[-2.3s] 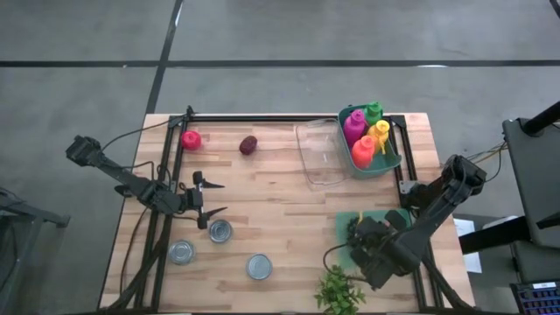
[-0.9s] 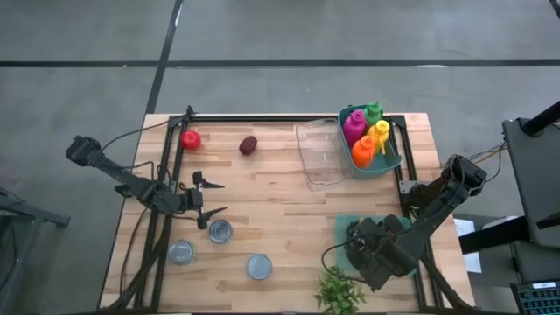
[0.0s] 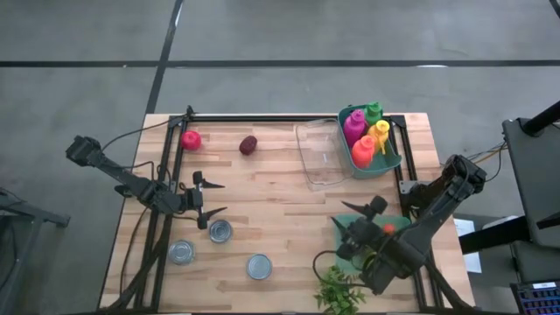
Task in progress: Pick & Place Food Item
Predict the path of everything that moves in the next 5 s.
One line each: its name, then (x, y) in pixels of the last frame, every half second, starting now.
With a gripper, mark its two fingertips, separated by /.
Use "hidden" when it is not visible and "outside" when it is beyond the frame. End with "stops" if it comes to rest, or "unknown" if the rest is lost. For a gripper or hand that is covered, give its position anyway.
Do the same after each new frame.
robot's left gripper: (225, 187)/(227, 207) (225, 187)/(227, 207) (225, 187)/(227, 207) (225, 187)/(227, 207) (225, 187)/(227, 207) (225, 187)/(227, 207) (225, 187)/(227, 207) (225, 187)/(227, 207) (224, 187)/(227, 207) (217, 168)/(222, 189) (227, 162)/(236, 180)
robot's right gripper: (332, 216)/(341, 203) (324, 209)/(333, 195) (296, 221)/(299, 205) (286, 218)/(285, 202) (299, 190)/(300, 173) (324, 178)/(327, 161) (323, 181)/(326, 165) (322, 182)/(324, 166) stops

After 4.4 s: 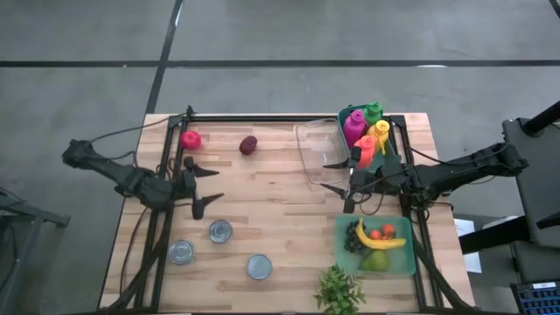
dark purple fruit: (248, 145) (248, 145) (248, 145) (248, 145) (248, 145) (248, 145) (249, 145) (250, 145) (263, 160) (278, 179) (293, 198)
robot's left gripper: (219, 172)/(224, 193) (225, 164)/(232, 183) (237, 152)/(249, 166) (243, 138)/(256, 149) (245, 137)/(258, 147) (243, 142)/(256, 151) (245, 143)/(255, 150) (246, 144)/(256, 150) (259, 147)/(267, 155) (272, 169)/(281, 182) (293, 191)/(299, 207)

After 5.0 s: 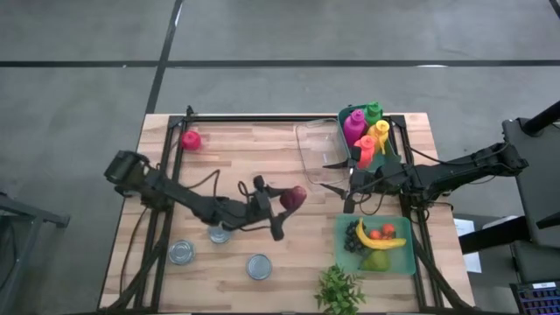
dark purple fruit: (293, 198) (308, 208) (324, 218) (338, 226) (345, 228) stops
robot's left gripper: (293, 191)/(299, 207) (305, 204)/(309, 220) (324, 212)/(326, 229) (341, 221)/(341, 237) (346, 220)/(346, 237) (351, 219)/(351, 235) (348, 219)/(349, 235) (348, 219)/(349, 236) (349, 215)/(349, 239) stops

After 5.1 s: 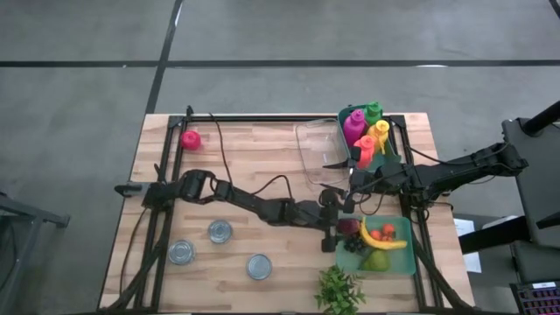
robot's left gripper: (354, 211)/(354, 236) (345, 204)/(347, 229) (343, 202)/(346, 226) (345, 203)/(348, 227) (345, 205)/(348, 229) (346, 206)/(349, 230) (340, 198)/(343, 222) (323, 185)/(332, 205) (277, 170)/(291, 185) (222, 152)/(240, 165) (190, 143)/(211, 152)

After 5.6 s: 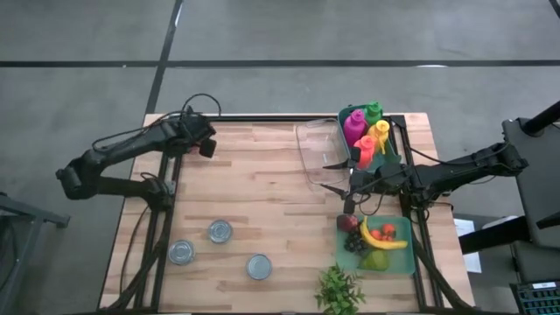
red apple: (191, 141) hidden (191, 141) (191, 141) (191, 141) (210, 154) (240, 176) (267, 198) (287, 207) (307, 213) (321, 219)
robot's left gripper: (180, 136)/(201, 143) (185, 136)/(205, 144) (186, 134)/(205, 142) (183, 135)/(201, 144) (185, 136)/(203, 144) (199, 142)/(217, 151) (233, 166)/(250, 178) (257, 192)/(271, 207) (284, 208)/(296, 225) (290, 205)/(300, 224) (281, 171)/(288, 195)

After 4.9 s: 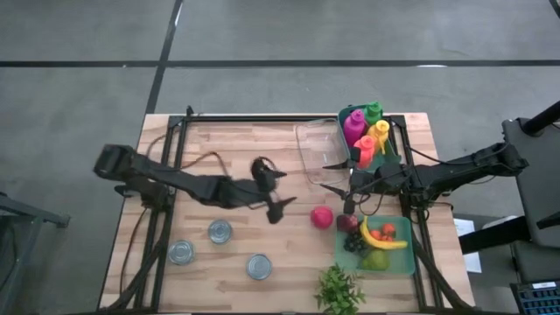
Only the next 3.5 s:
red apple: (322, 217) (317, 228) (312, 237) stops
robot's left gripper: (287, 174)/(296, 197) (246, 169)/(251, 192) (233, 168)/(237, 191) (233, 169)/(238, 191) (235, 175)/(239, 196) (231, 176)/(233, 200) (224, 175)/(225, 199) (223, 177)/(223, 200)

